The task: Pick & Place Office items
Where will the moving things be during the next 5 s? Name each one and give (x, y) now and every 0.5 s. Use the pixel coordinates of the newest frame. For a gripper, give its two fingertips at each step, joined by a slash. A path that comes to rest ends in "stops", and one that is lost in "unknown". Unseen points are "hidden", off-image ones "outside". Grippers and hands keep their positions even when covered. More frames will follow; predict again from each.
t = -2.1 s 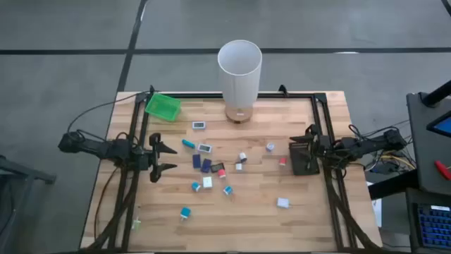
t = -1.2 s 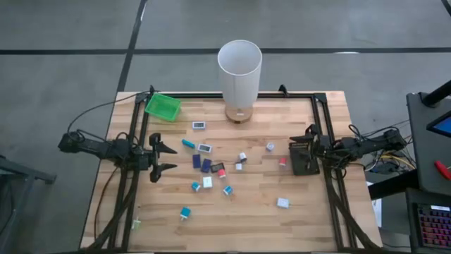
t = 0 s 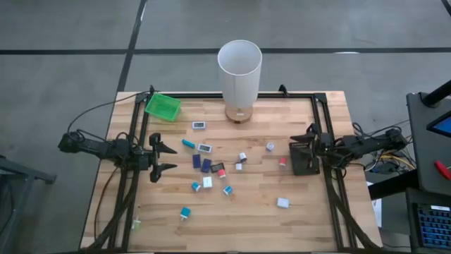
robot's right gripper: (290, 147)/(290, 138) (286, 138)/(289, 129) (279, 136)/(283, 128) (278, 135)/(285, 129) (274, 141)/(281, 137) (269, 149)/(275, 143) (268, 152)/(273, 146) (267, 151)/(272, 145) (267, 150)/(273, 144) (265, 149)/(270, 143) (264, 149)/(268, 144)

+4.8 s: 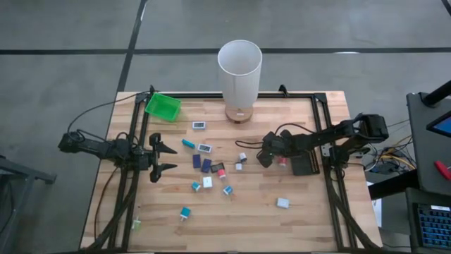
robot's right gripper: (264, 149)/(269, 144) (264, 148)/(269, 143) (264, 148)/(269, 143) (265, 147)/(269, 143) (264, 146)/(268, 142) (270, 141)/(274, 138) (294, 149)/(299, 147) (297, 156)/(303, 154) stops

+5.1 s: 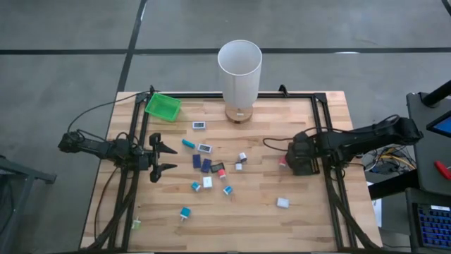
robot's right gripper: (296, 155)/(301, 152) (295, 155)/(302, 151) (294, 154)/(303, 150) (294, 148)/(303, 144) (282, 141)/(292, 139) (275, 145)/(286, 143) (276, 152)/(288, 151) (277, 156)/(288, 157) (278, 159)/(288, 160) stops

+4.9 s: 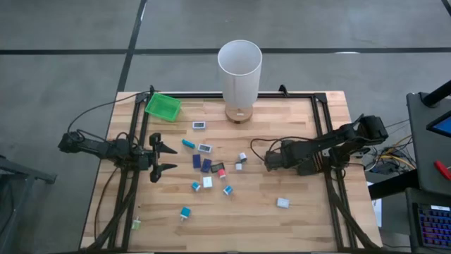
robot's right gripper: (279, 162)/(289, 163) (279, 162)/(287, 163) (280, 162)/(286, 162) (278, 158)/(284, 159) (286, 151)/(293, 151) (299, 154)/(305, 155) (302, 162)/(308, 163) (303, 165)/(309, 166) (300, 164)/(306, 164) (302, 163)/(308, 160) (303, 167)/(307, 163)

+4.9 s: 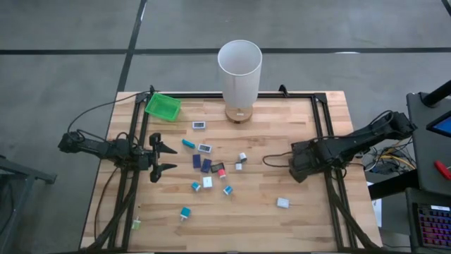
robot's right gripper: (303, 167)/(308, 163) (303, 168)/(306, 162) (302, 169)/(305, 164) (300, 169)/(304, 161) (301, 167)/(306, 159) (290, 166)/(296, 159) (278, 174)/(283, 166) (276, 194)/(281, 185) (279, 206)/(283, 196) stops

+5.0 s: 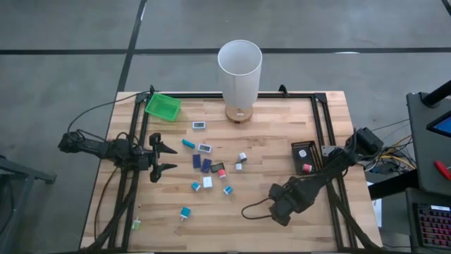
robot's right gripper: (281, 207)/(285, 198) (281, 207)/(285, 199) (281, 207)/(283, 200) (280, 205)/(283, 199) (289, 189)/(293, 183) (300, 175)/(303, 168) (306, 167)/(308, 160) (302, 167)/(305, 160) (301, 170)/(304, 164) (300, 170)/(304, 161) (298, 166)/(302, 156)

